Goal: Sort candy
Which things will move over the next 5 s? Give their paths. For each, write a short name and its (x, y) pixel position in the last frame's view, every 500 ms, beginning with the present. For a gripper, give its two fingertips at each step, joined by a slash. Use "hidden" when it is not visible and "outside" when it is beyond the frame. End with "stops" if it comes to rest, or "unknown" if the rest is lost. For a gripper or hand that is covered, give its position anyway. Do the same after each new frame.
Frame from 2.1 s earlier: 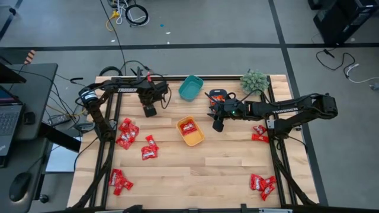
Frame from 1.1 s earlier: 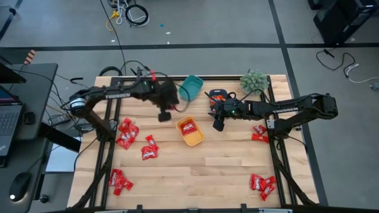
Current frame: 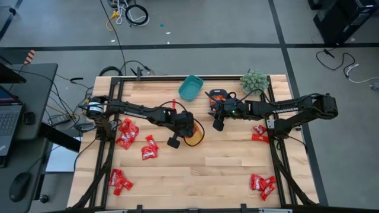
red Skittles packet: (131, 130) (131, 130) (131, 130) (131, 130) (131, 130) (131, 130) (153, 128) (180, 125) (193, 127) stops
robot's left gripper: (187, 133)/(187, 133) (188, 128)/(186, 133) (167, 124)/(167, 124) (141, 128)/(142, 129) (135, 128)/(139, 131) (137, 128)/(139, 130) (158, 122)/(158, 122) (187, 127)/(187, 127) (192, 131)/(192, 131) (193, 129)/(191, 133) (188, 128)/(187, 132)

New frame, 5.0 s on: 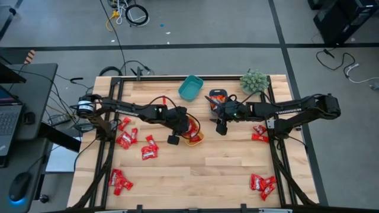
red Skittles packet: (260, 130) (260, 130) (260, 130) (260, 130) (260, 130) (236, 128) (206, 127) (189, 127) (189, 128) stops
robot's left gripper: (188, 128)/(187, 132) (187, 129)/(187, 129) (181, 118)/(181, 118) (180, 112)/(180, 113) (179, 109)/(179, 109) (177, 97)/(177, 97) (177, 95)/(177, 95) (177, 95)/(177, 95) stops
robot's right gripper: (210, 120)/(213, 112) (225, 125)/(227, 121) (250, 132)/(254, 125) (252, 132)/(256, 125) (257, 132)/(259, 129) (237, 126)/(237, 126) (198, 128)/(198, 128) (190, 130)/(190, 130) (186, 132)/(188, 126) (195, 132)/(196, 123) (228, 156)/(229, 153)

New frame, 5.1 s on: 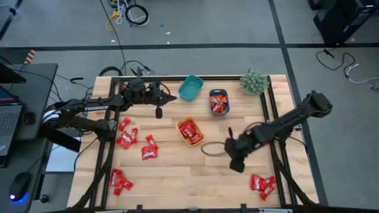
red Skittles packet: (257, 183) (257, 183) hidden hidden (209, 138) (191, 130) (185, 131) (184, 130) (184, 130) (183, 128) (182, 127)
robot's left gripper: (177, 98)/(177, 98) (176, 98)/(176, 98) (176, 98)/(176, 98) (176, 98)/(176, 98) (177, 97)/(177, 97) (177, 97)/(177, 97) (176, 99)/(176, 99) (176, 99)/(176, 99) (177, 103)/(177, 103) (177, 105)/(177, 105) (175, 111)/(175, 111)
robot's right gripper: (234, 162)/(235, 159) (253, 184)/(255, 174) (256, 191)/(257, 181) (244, 172)/(244, 171) (206, 138)/(207, 138) (191, 130)/(191, 129) (188, 134)/(189, 131) (187, 137)/(188, 127) (196, 129)/(196, 129) (188, 135)/(188, 135) (187, 129)/(187, 128)

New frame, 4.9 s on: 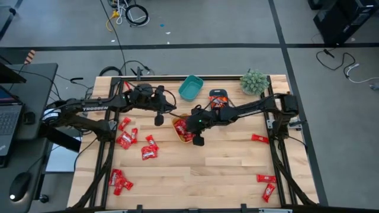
red Skittles packet: (149, 153) (149, 153) (149, 153) (149, 153) (149, 153) (153, 152) (165, 143) (182, 129) stops
robot's left gripper: (176, 108)/(176, 108) (165, 128)/(165, 128) (151, 149)/(151, 149) (148, 146)/(150, 150) (148, 144)/(150, 150) (151, 149)/(151, 149) (170, 133)/(170, 133) (184, 128)/(184, 128) (184, 130)/(183, 130) (186, 128)/(184, 132) (177, 126)/(175, 132)
robot's right gripper: (186, 131)/(186, 131) (196, 124)/(196, 124) (199, 123)/(199, 123) stops

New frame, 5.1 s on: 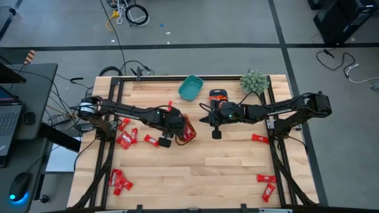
red Skittles packet: (124, 140) (124, 140) (124, 140) (124, 140) (124, 140) (126, 141) (136, 138) (156, 131) (177, 123) (181, 124) (181, 123)
robot's left gripper: (174, 127)/(173, 131) (154, 134)/(154, 134) (134, 142)/(134, 142) (127, 142)/(131, 145) (123, 140)/(129, 145) (125, 144)/(127, 146) (133, 144)/(133, 144) (164, 130)/(164, 130) (178, 123)/(178, 123) (176, 122)/(176, 124) (173, 118)/(173, 122)

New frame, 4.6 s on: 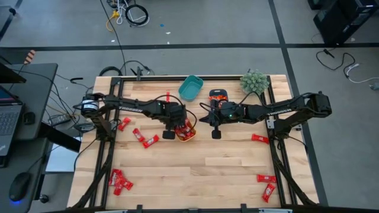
red Skittles packet: (116, 178) (116, 178) (116, 178) (116, 178) (116, 178) hidden hidden hidden hidden (186, 127) (186, 128)
red candy bar: (119, 187) (119, 187) (119, 187) (119, 187) (119, 187) (119, 187) (121, 190) (122, 192) stops
robot's left gripper: (176, 122)/(176, 126) (169, 120)/(169, 122) (160, 131)/(160, 131) (145, 155)/(145, 155) (131, 174)/(131, 174) (118, 179)/(120, 180) (115, 174)/(120, 178) (121, 177)/(123, 178) (151, 159)/(151, 159) (176, 129)/(176, 129) (183, 120)/(183, 120)
robot's right gripper: (200, 121)/(200, 120) (200, 121)/(200, 120) (197, 122)/(197, 122) (189, 137)/(189, 137) (190, 149)/(190, 149) (191, 153)/(191, 153) (192, 155)/(192, 155) (192, 154)/(192, 154) (193, 149)/(193, 149) (203, 135)/(203, 135) (206, 133)/(206, 133)

